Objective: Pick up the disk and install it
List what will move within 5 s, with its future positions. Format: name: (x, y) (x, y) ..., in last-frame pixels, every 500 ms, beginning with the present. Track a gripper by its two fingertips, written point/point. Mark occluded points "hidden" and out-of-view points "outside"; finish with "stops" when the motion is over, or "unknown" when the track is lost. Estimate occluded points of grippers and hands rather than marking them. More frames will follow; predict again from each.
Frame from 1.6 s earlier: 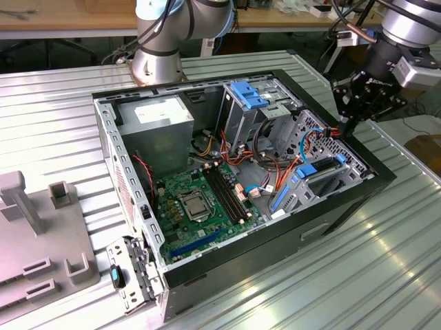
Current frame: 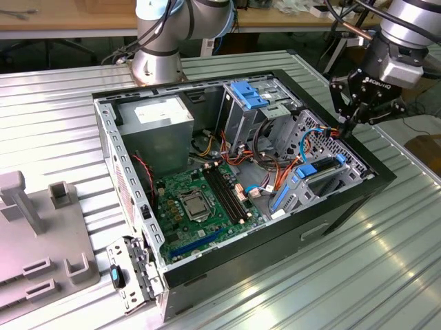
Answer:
black SATA power connector with coloured wires: (342, 134) (342, 134) (341, 135) (340, 135) (336, 137) (334, 138) (333, 138) (333, 138) (331, 139) (331, 142) (334, 147)
gripper: (344, 130)/(347, 131) (343, 130)/(347, 132) (343, 131)/(346, 133) (340, 132)/(343, 134) (338, 133)/(341, 135) (337, 135)/(340, 137) (337, 135)/(340, 137) (336, 135)/(339, 138) (333, 137)/(336, 139) (336, 140)/(338, 143) (337, 145)/(340, 147)

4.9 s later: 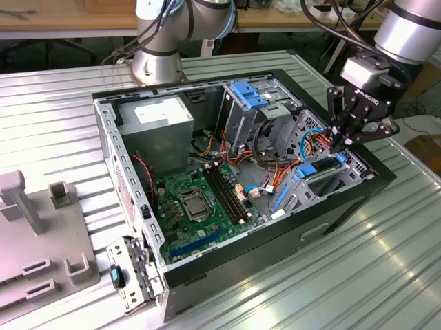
black SATA power connector with coloured wires: (334, 147) (333, 149) (332, 150) (331, 151) (330, 154) stops
gripper: (338, 144)/(341, 146) (335, 146)/(338, 149) (335, 147)/(338, 149) (334, 149)/(336, 151) (333, 150)/(336, 153) stops

